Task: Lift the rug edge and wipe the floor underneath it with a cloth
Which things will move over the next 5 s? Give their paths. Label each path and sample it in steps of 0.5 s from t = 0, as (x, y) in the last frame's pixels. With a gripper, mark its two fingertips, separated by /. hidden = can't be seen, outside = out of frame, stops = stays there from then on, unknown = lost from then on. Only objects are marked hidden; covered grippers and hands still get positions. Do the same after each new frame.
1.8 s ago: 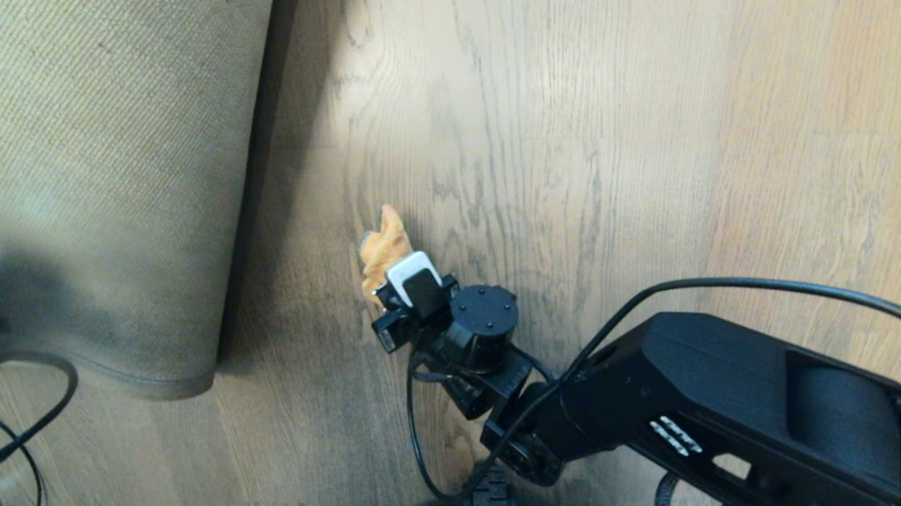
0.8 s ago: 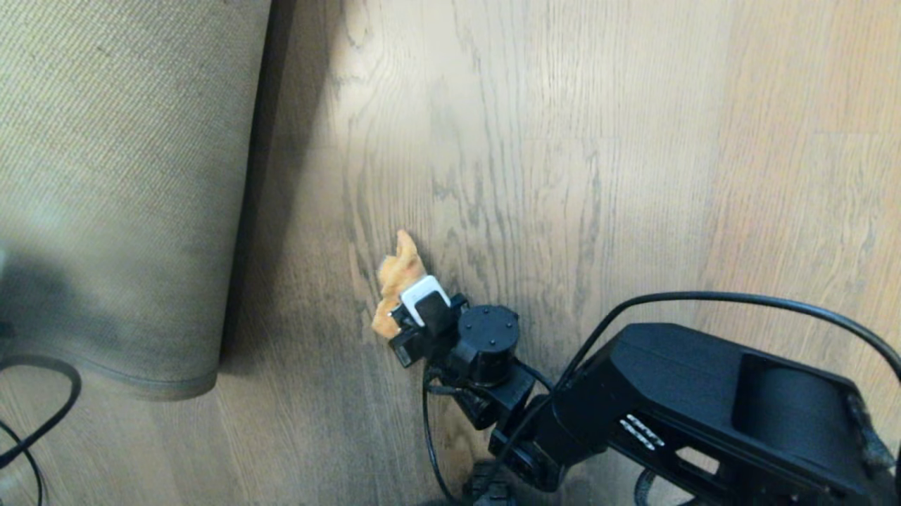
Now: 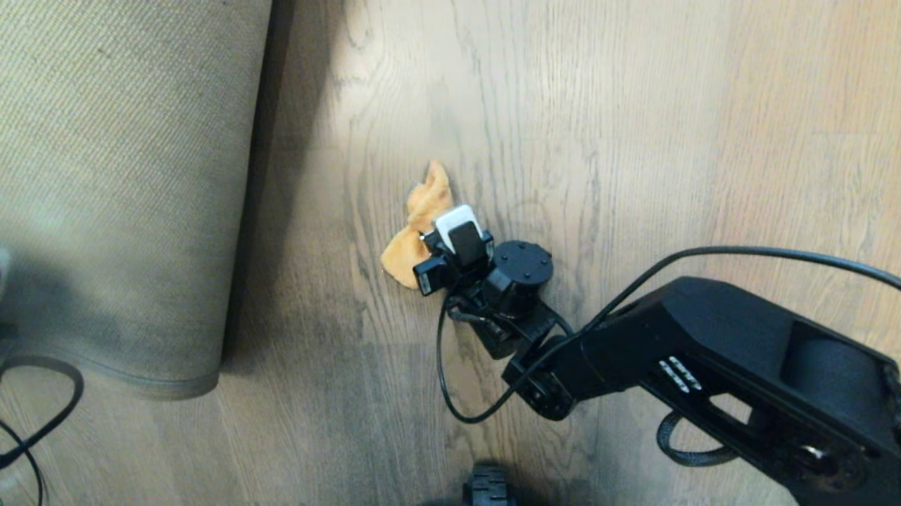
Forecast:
orange cloth: (420, 229) (457, 178) (425, 213) (375, 271) (345, 313) (344, 332) (384, 287) (402, 246) (436, 202) (468, 166) (431, 238)
robot's right gripper: (443, 220)/(449, 218) (487, 181)/(493, 179) (483, 179)/(489, 177) (396, 256)/(402, 252) (322, 340)/(330, 333) (336, 345)/(343, 340) (377, 293)/(384, 289) (405, 242)/(411, 238) (462, 187)/(469, 185) (491, 171)/(498, 169) (430, 237)/(437, 234)

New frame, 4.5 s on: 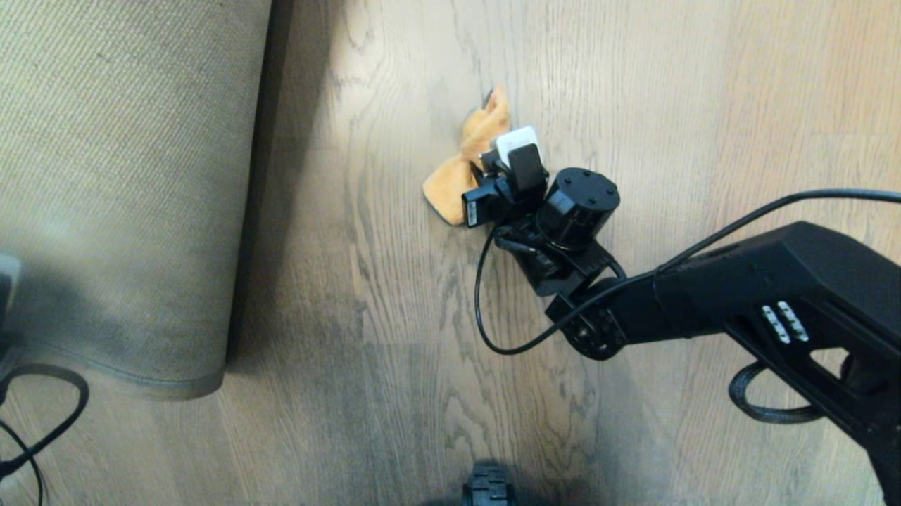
orange cloth: (470, 162) (433, 233) (427, 240) (478, 196) (566, 130) (677, 101) (783, 98) (851, 170) (887, 240) (875, 281) (860, 291)
robot's right gripper: (492, 170)/(499, 168) (435, 232)/(442, 229) (419, 248)/(426, 244) (483, 197)/(489, 195) (572, 129)/(579, 127) (702, 75)/(711, 73) (785, 100)/(796, 99) (871, 152)/(883, 151) outside (896, 288)/outside (871, 289)/(881, 289)

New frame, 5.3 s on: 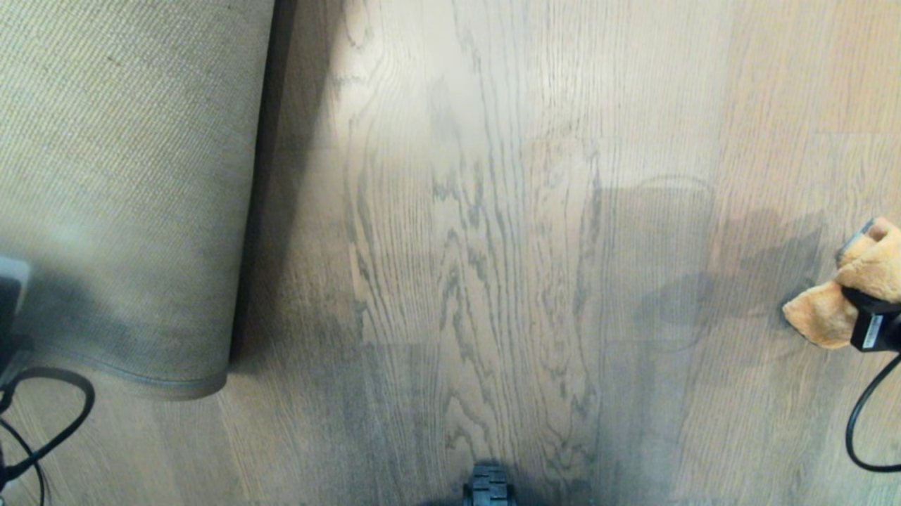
orange cloth: (849, 287) (837, 290) (812, 275) stops
robot's right gripper: (856, 288)/(865, 288) (845, 293)/(855, 292) (823, 295)/(874, 292) (815, 291)/(888, 286) (824, 293)/outside (833, 289)/outside (850, 317)/(862, 315) (843, 368)/(845, 367) (881, 489)/(883, 488) outside outside

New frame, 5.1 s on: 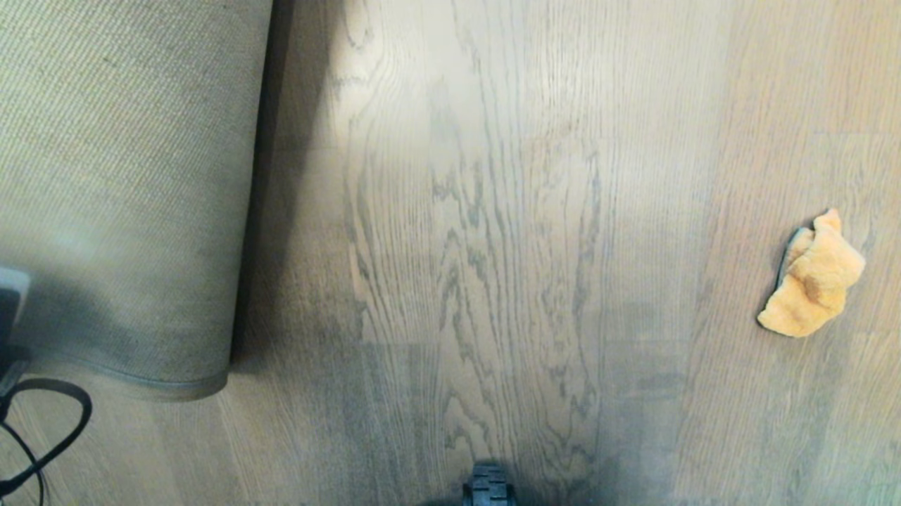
light grey rug: (127, 183) (127, 183) (127, 183) (128, 183) (131, 183) (137, 182) (142, 181) (144, 179) (145, 176) (147, 174) (151, 172)
robot's left gripper: outside outside outside outside outside outside/(1, 320) outside/(28, 314) outside/(41, 310) outside/(26, 277) outside/(26, 267) outside/(40, 262)

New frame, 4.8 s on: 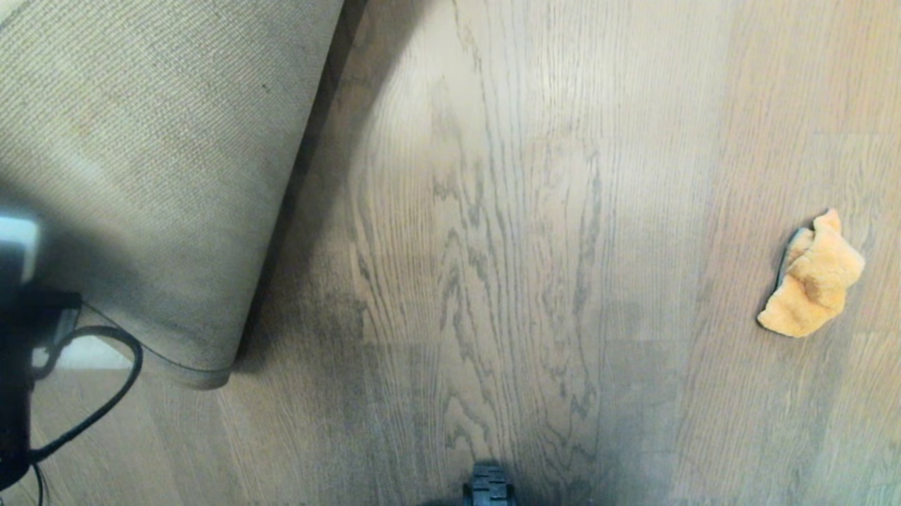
light grey rug: (148, 173) (155, 170) (163, 167) (175, 165) (186, 163) (196, 160) (203, 159) (204, 159) (218, 168) (243, 184) (256, 187)
robot's left gripper: outside/(25, 264) outside/(60, 257) outside/(77, 246) outside/(85, 219) outside/(115, 224) outside/(138, 234) outside/(157, 242) outside/(153, 229) outside/(132, 212) outside/(56, 195) outside/(41, 230)

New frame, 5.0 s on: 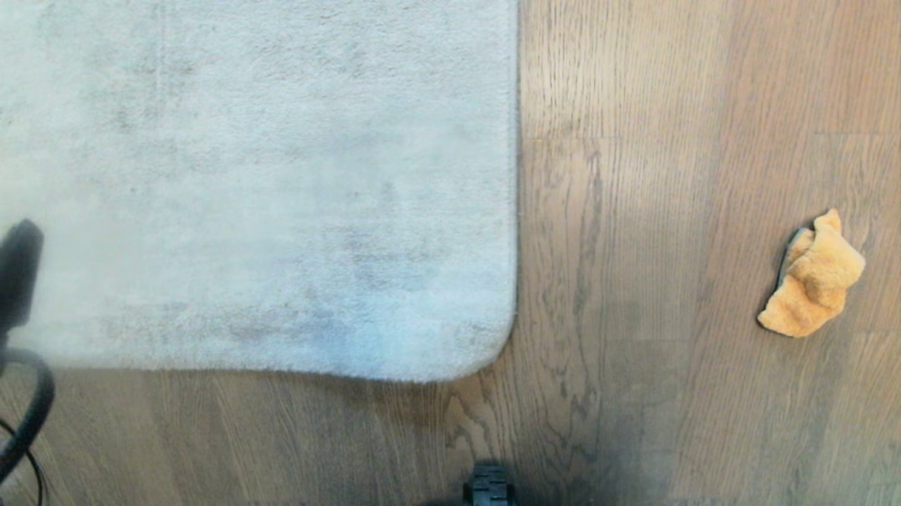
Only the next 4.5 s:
robot's left gripper: outside/(41, 230) outside/(89, 310) (40, 324)/(47, 324) (157, 313)/(160, 314) (314, 343)/(315, 344) (393, 379)/(394, 380) (444, 376)/(446, 377) (419, 373)/(420, 374) (426, 348)/(427, 349) (463, 310)/(464, 311)

